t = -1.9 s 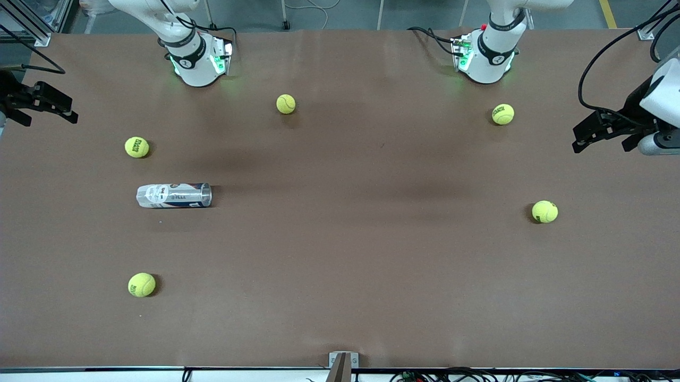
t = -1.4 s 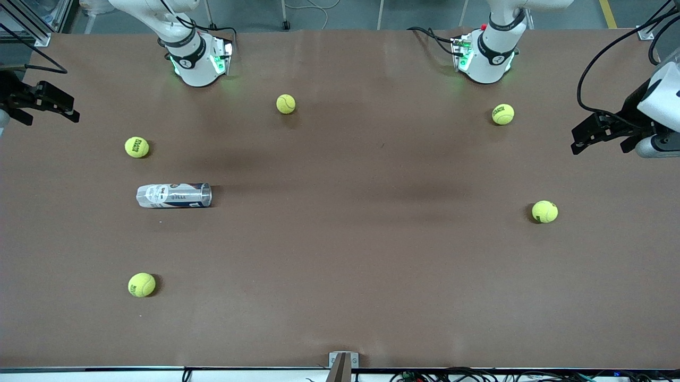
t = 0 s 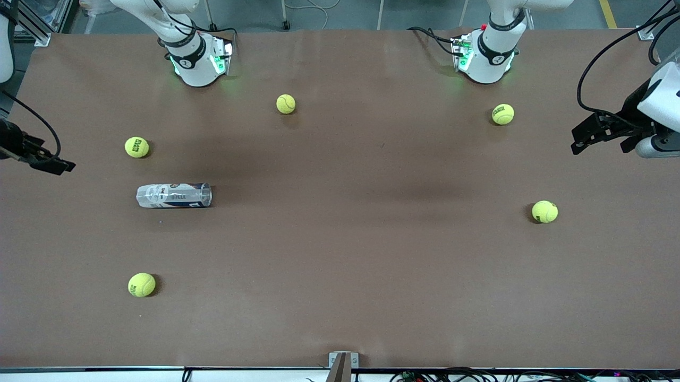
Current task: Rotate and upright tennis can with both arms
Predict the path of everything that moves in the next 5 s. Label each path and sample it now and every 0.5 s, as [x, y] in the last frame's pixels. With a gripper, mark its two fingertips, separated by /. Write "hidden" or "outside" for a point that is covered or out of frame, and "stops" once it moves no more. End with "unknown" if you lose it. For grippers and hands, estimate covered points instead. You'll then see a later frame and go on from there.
clear tennis ball can: [174, 195] [174, 195] [174, 195] [174, 195] [174, 195] [174, 195] [182, 195] [211, 195] [286, 185] [339, 188] [365, 188]
robot's right gripper: [43, 145]/[72, 166] [94, 154]/[102, 188] [124, 166]/[124, 198] [144, 174]/[141, 203] [159, 176]/[155, 203] [167, 182]/[162, 208] [174, 186]/[171, 207] [206, 187]/[204, 207] [282, 178]/[282, 198] [336, 183]/[335, 204] [358, 180]/[357, 200]

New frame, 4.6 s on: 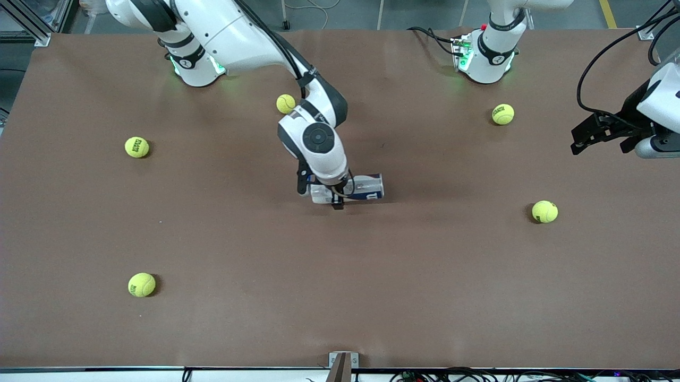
clear tennis ball can: [346, 189] [368, 188] [370, 188] [372, 189] [372, 189] [372, 189] [372, 189] [371, 190] [373, 196] [381, 194] [389, 190]
robot's left gripper: [575, 151]/[621, 149] [565, 155]/[610, 154] [473, 166]/[507, 169] [450, 175]/[471, 175] [435, 181]/[444, 182] [420, 184]/[423, 187] [399, 188]/[403, 190] [391, 189]/[393, 190] [393, 196]/[393, 196] [405, 196]/[406, 196] [405, 194]/[406, 194]
robot's right gripper: [341, 183]/[340, 203] [360, 180]/[360, 200] [363, 179]/[364, 199] [365, 177]/[366, 202] [368, 174]/[369, 200] [361, 168]/[363, 196] [305, 182]/[316, 212] [213, 204]/[236, 230] [112, 218]/[146, 229] [58, 219]/[96, 221] [40, 220]/[80, 220]

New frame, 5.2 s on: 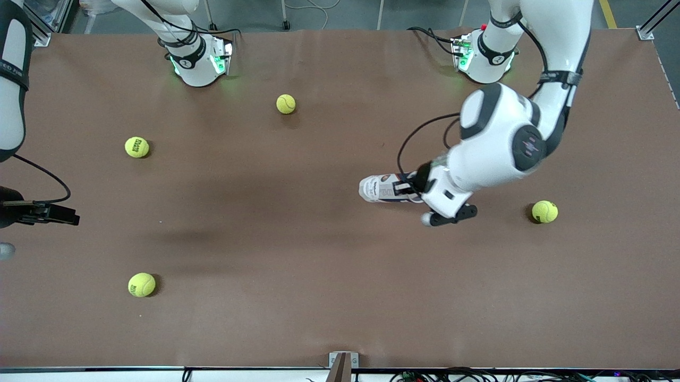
clear tennis ball can: [392, 188] [367, 179] [347, 172] [345, 175] stops
robot's left gripper: [395, 191]/[396, 191] [354, 175]/[355, 175] [335, 170]/[336, 170] [330, 172]/[342, 169] [323, 174]/[345, 168] [340, 186]/[375, 175] [434, 203]/[474, 191] [520, 198]/[563, 188] [566, 159]/[613, 155] [575, 137]/[621, 131] [585, 143]/[631, 140]
robot's right gripper: [35, 220]/[76, 221] [21, 193]/[64, 194] [16, 172]/[61, 172] [19, 156]/[63, 157] [15, 139]/[60, 139] [12, 122]/[57, 121] [20, 122]/[65, 120] stops

